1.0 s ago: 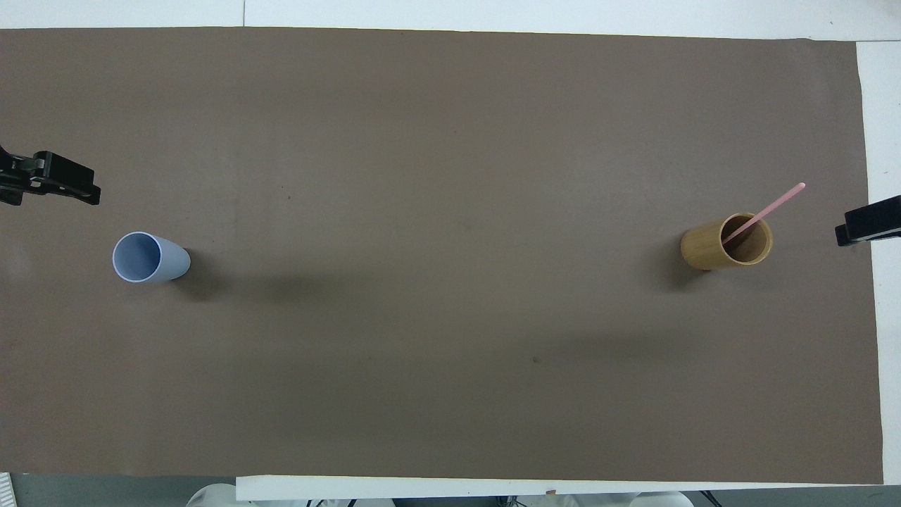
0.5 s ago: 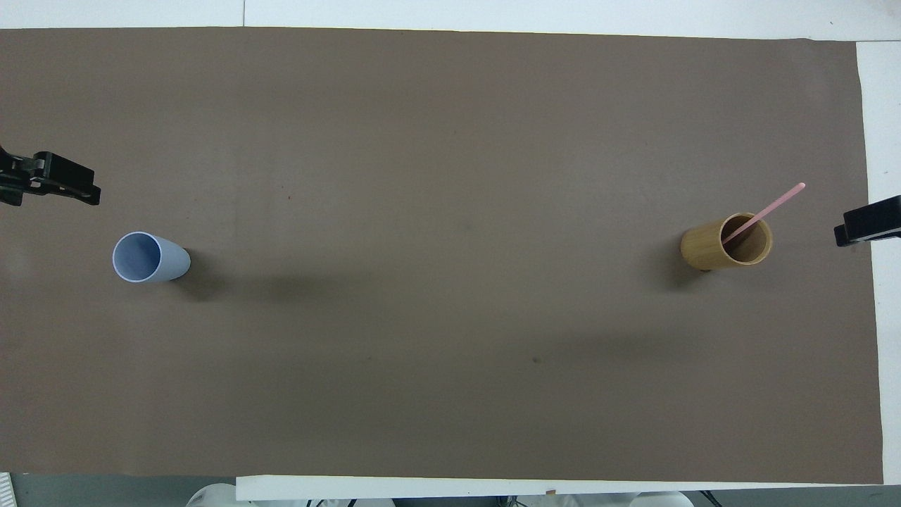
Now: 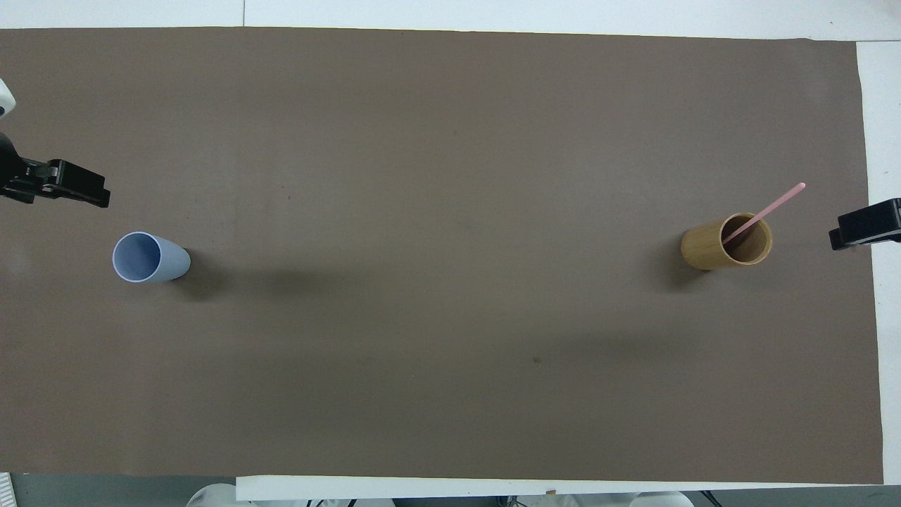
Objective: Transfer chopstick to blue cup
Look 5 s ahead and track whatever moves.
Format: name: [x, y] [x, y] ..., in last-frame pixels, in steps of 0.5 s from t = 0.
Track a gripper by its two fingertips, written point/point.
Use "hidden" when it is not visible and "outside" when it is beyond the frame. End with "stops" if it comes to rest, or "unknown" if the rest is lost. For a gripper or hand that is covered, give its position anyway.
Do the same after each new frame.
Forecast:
blue cup: [151, 258] [151, 258] [151, 258] [151, 258] [152, 257] [183, 253] [342, 257] [433, 277] [454, 286] stops
robot's left gripper: [99, 198]/[27, 194] [121, 228]/[59, 229] [139, 248]/[83, 252] [129, 253]/[94, 256] [119, 259]/[114, 259] [127, 247]/[125, 247] [323, 265]/[321, 265] [418, 283]/[415, 283] [433, 287]/[426, 289] [451, 281]/[408, 291] [390, 242]/[329, 255]
robot's right gripper: outside/[838, 239] outside/[835, 240] outside/[834, 241] outside/[833, 245] outside/[831, 247] outside/[824, 228] [837, 202]/[770, 205] [813, 215]/[756, 207] [813, 206]/[763, 195] [800, 201]/[763, 194] [791, 195]/[772, 192]

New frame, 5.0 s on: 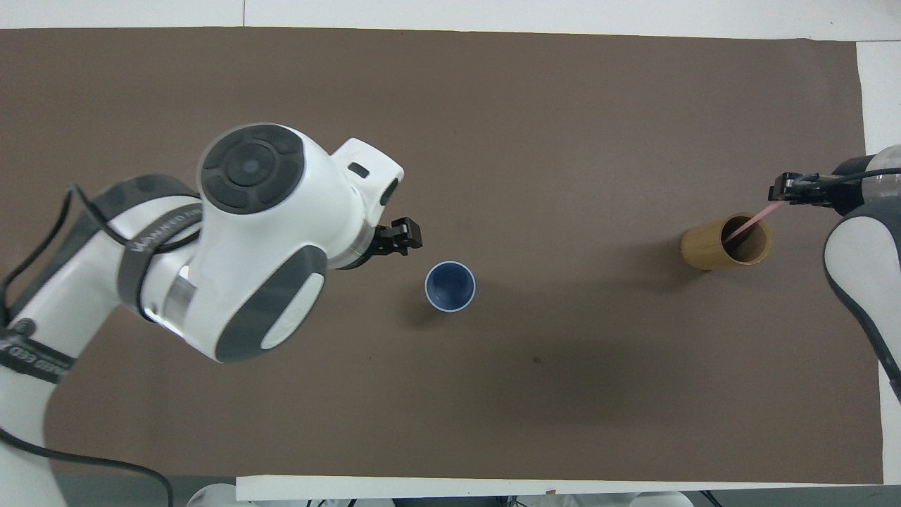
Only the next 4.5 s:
pink chopstick: [753, 221] [757, 225] [791, 217] [731, 210] [486, 223] [464, 255] [451, 265] [443, 262] stops
robot's left gripper: [400, 246]/[339, 259] [191, 204]/[126, 224] [121, 200]/[49, 211] [72, 190]/outside [71, 197]/outside [64, 199]/outside [57, 193]/outside stops
robot's right gripper: [792, 195]/[771, 192] [788, 191]/[781, 190] [836, 175]/[828, 175] [772, 153]/[762, 152] [526, 180]/[519, 177] [494, 216]/[487, 213] [513, 231]/[492, 223] [677, 186]/[602, 163] outside/[843, 206] outside/[865, 226]

